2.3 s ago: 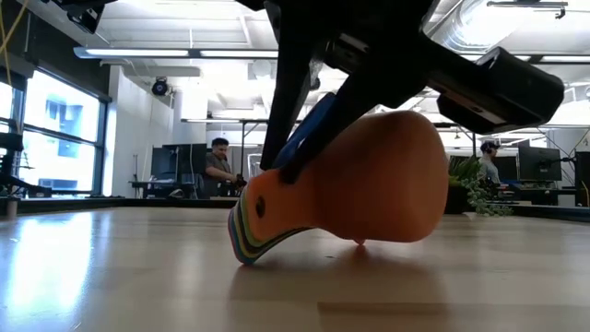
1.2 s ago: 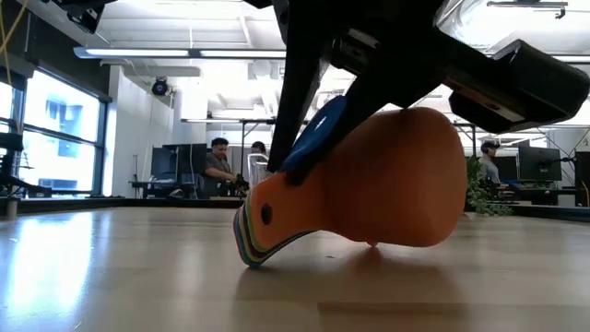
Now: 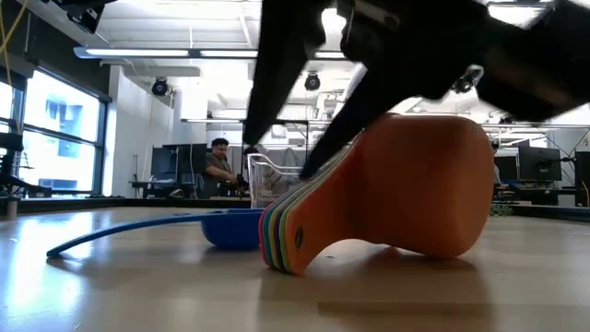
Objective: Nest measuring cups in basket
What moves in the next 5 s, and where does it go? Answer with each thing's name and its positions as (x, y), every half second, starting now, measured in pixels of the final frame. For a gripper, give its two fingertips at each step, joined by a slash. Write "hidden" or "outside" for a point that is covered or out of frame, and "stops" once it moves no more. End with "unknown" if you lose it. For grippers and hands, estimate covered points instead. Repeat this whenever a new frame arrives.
stack of nested colorful measuring cups: (393, 191) (393, 191) (393, 191) (393, 191) (393, 191) (393, 192) (390, 194) (374, 181) (340, 137) (288, 106) (213, 86)
robot's right gripper: (257, 147)/(303, 176) (293, 43)/(335, 55) (282, 77)/(328, 84) (281, 148)/(350, 163) (280, 178)/(357, 194) (281, 212)/(342, 226) (304, 230)/(331, 236) (297, 218)/(317, 223) (263, 157)/(277, 164) (231, 107)/(241, 115) (153, 76)/(162, 85)

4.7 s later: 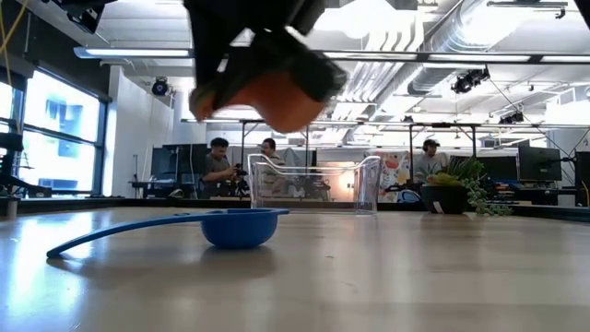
stack of nested colorful measuring cups: (265, 96) (185, 79) (139, 62) (114, 51) (119, 60) (98, 78) (87, 124) (96, 170) (106, 185) (111, 187) (114, 188)
robot's right gripper: (205, 94)/(214, 102) (121, 63)/(130, 73) (76, 33)/(85, 45) outside/(81, 17) (113, 12)/(117, 30) (89, 27)/(91, 44) (58, 80)/(61, 97) (65, 134)/(71, 150) (75, 156)/(84, 175) (76, 155)/(90, 182) (81, 156)/(95, 183)

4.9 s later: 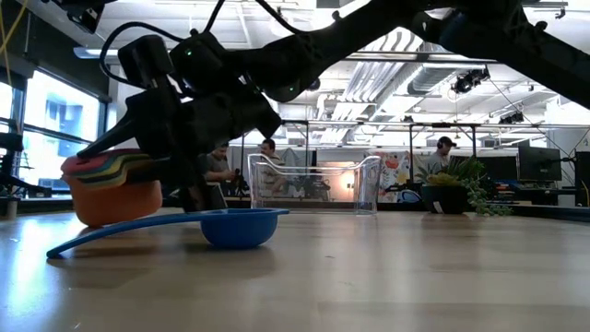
robot's left gripper: outside outside outside outside outside outside outside outside outside outside (30, 101)/(10, 93)
robot's right gripper: (79, 155)/(93, 182) (78, 150)/(102, 193) (103, 129)/(138, 183) (113, 72)/(154, 120) outside/(161, 44) outside outside outside outside outside outside

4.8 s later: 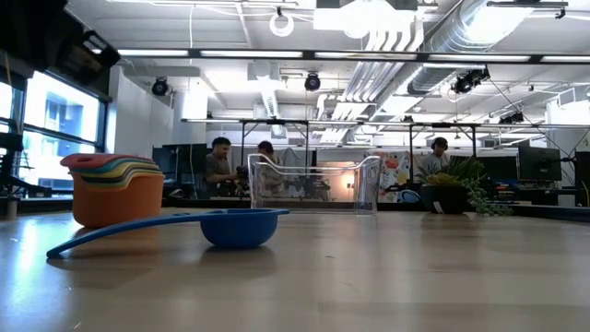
stack of nested colorful measuring cups: (115, 190) (115, 190) (118, 190) (122, 189) (126, 189) stops
robot's left gripper: (41, 62)/(22, 52) (25, 157)/(5, 153) (67, 189)/(52, 187) (122, 173)/(112, 169) (157, 149)/(150, 144) (145, 77)/(137, 69) (123, 24)/(118, 15) (104, 7)/outside stops
robot's right gripper: outside outside outside outside outside outside outside (245, 4)/(309, 32) (236, 83)/(309, 106) (232, 186)/(307, 208) (250, 216)/(323, 232)

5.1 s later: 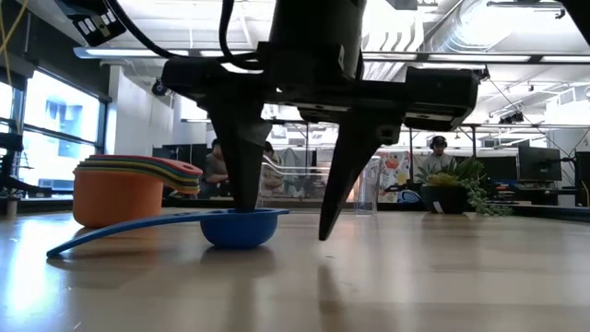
blue measuring cup: (203, 229) (208, 228) (209, 214) (203, 179) (215, 146) (235, 127) (206, 109) (148, 73) (130, 86) (108, 90) (100, 122)
robot's left gripper: (102, 10)/outside (102, 10)/outside (102, 10)/outside (102, 10)/outside outside outside outside outside outside outside outside
robot's right gripper: (252, 220)/(322, 236) (274, 244)/(305, 250) (287, 246)/(290, 247) (295, 218)/(296, 219) (269, 138)/(270, 139) (252, 139)/(253, 139) (213, 125)/(213, 125) (162, 89)/(162, 90) (160, 110)/(160, 111) (149, 112)/(149, 113) (140, 143)/(141, 144)

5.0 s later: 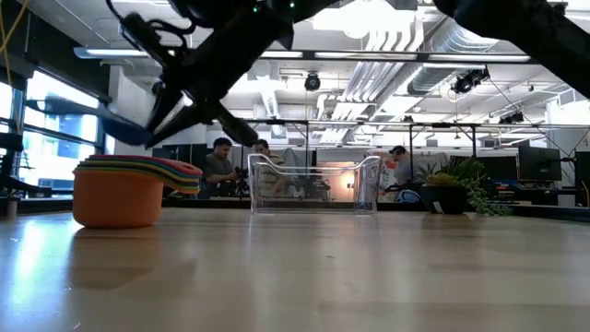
blue measuring cup: (100, 122) (95, 127) (94, 158) (91, 151) (88, 145) (93, 152) (91, 156) (88, 159) stops
robot's left gripper: outside outside outside outside outside outside outside outside outside (49, 38)/(44, 27) (23, 113)/(21, 103)
robot's right gripper: (140, 143)/(141, 144) (137, 149)/(140, 151) (137, 148)/(146, 155) (130, 155)/(139, 162) (133, 152)/(143, 159) (149, 144)/(158, 151) (151, 141)/(160, 148) (195, 128)/(205, 134) (251, 92)/(259, 95) (262, 73)/(269, 76) (269, 79)/(276, 83)

